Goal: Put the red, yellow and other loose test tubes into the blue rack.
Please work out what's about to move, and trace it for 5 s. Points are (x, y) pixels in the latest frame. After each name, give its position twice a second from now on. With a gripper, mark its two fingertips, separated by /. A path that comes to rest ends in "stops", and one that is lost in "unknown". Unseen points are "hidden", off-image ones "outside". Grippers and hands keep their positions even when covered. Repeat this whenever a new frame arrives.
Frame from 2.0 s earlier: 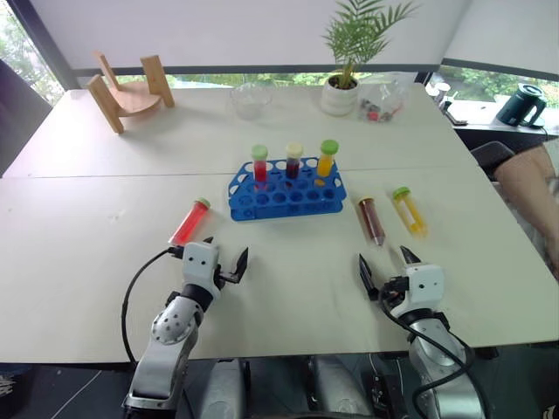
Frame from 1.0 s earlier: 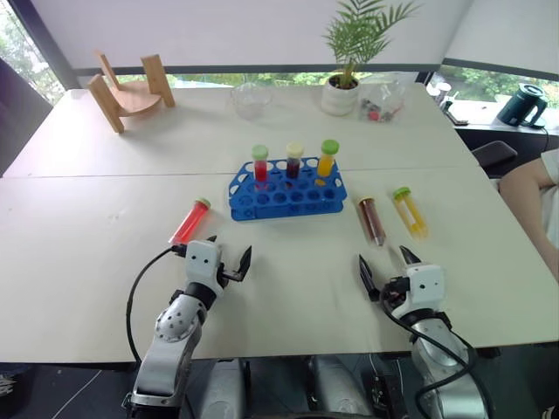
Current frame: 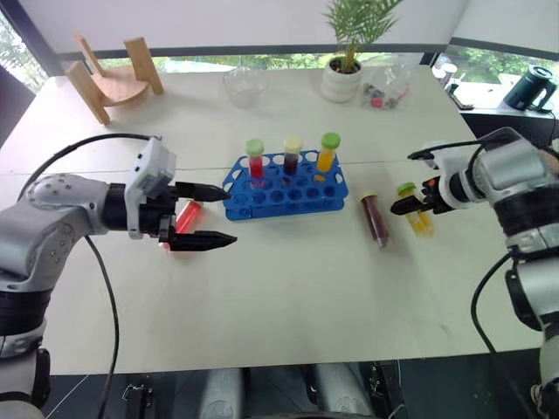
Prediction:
yellow test tube with green cap: (416, 209) (414, 207) (385, 181) (333, 157) (322, 163) (322, 179) (321, 179) (324, 179) (323, 179) (320, 178) (315, 178)
brown test tube with cream cap: (376, 219) (371, 218) (368, 217) (363, 216) (363, 216) (363, 216) (363, 216) (366, 216) (348, 220) (283, 184) (279, 163)
red test tube with green cap: (182, 224) (182, 224) (179, 224) (176, 223) (176, 223) (176, 223) (176, 223) (178, 223) (177, 223) (176, 223) (170, 225)
left gripper: (231, 196)/(238, 239) (231, 196)/(237, 241) (232, 191)/(240, 236) (233, 185)/(245, 229) (234, 184)/(245, 227) (237, 186)/(249, 230) (239, 187)/(252, 230) (243, 191)/(256, 235) (230, 187)/(245, 230) (219, 182)/(235, 223) (219, 181)/(234, 221)
right gripper: (390, 209)/(418, 194) (397, 204)/(414, 190) (371, 175)/(386, 166) (321, 147)/(341, 141) (311, 154)/(330, 148) (293, 169)/(322, 152) (354, 196)/(382, 169) (348, 217)/(374, 204) (331, 222)/(346, 207) (266, 179)/(289, 168) (268, 152)/(289, 148)

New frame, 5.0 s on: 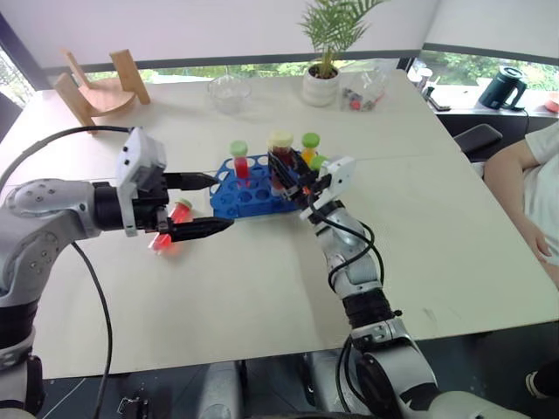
yellow test tube with green cap: (315, 178) (315, 178) (317, 178) (319, 179) (321, 180) (322, 180) (326, 180) stops
brown test tube with cream cap: (279, 163) (279, 169) (281, 179) (283, 183) (286, 183) (286, 183) (289, 184) stops
red test tube with green cap: (170, 225) (170, 225) (172, 225) (174, 223) (176, 223) (179, 209) (196, 139) (251, 160) (252, 171) (255, 170) (257, 171)
left gripper: (219, 181)/(234, 221) (218, 192)/(233, 233) (219, 190)/(235, 231) (211, 189)/(228, 217) (198, 204)/(207, 210) (189, 193)/(203, 206) (200, 123)/(211, 129) (244, 141)/(265, 148) (246, 155)/(266, 161) stops
right gripper: (268, 152)/(289, 148) (267, 156)/(289, 152) (257, 174)/(289, 159) (276, 208)/(301, 177) (308, 245)/(303, 186) (316, 241)/(311, 182) (314, 237)/(321, 182) (311, 233)/(319, 179) (310, 233)/(320, 178) stops

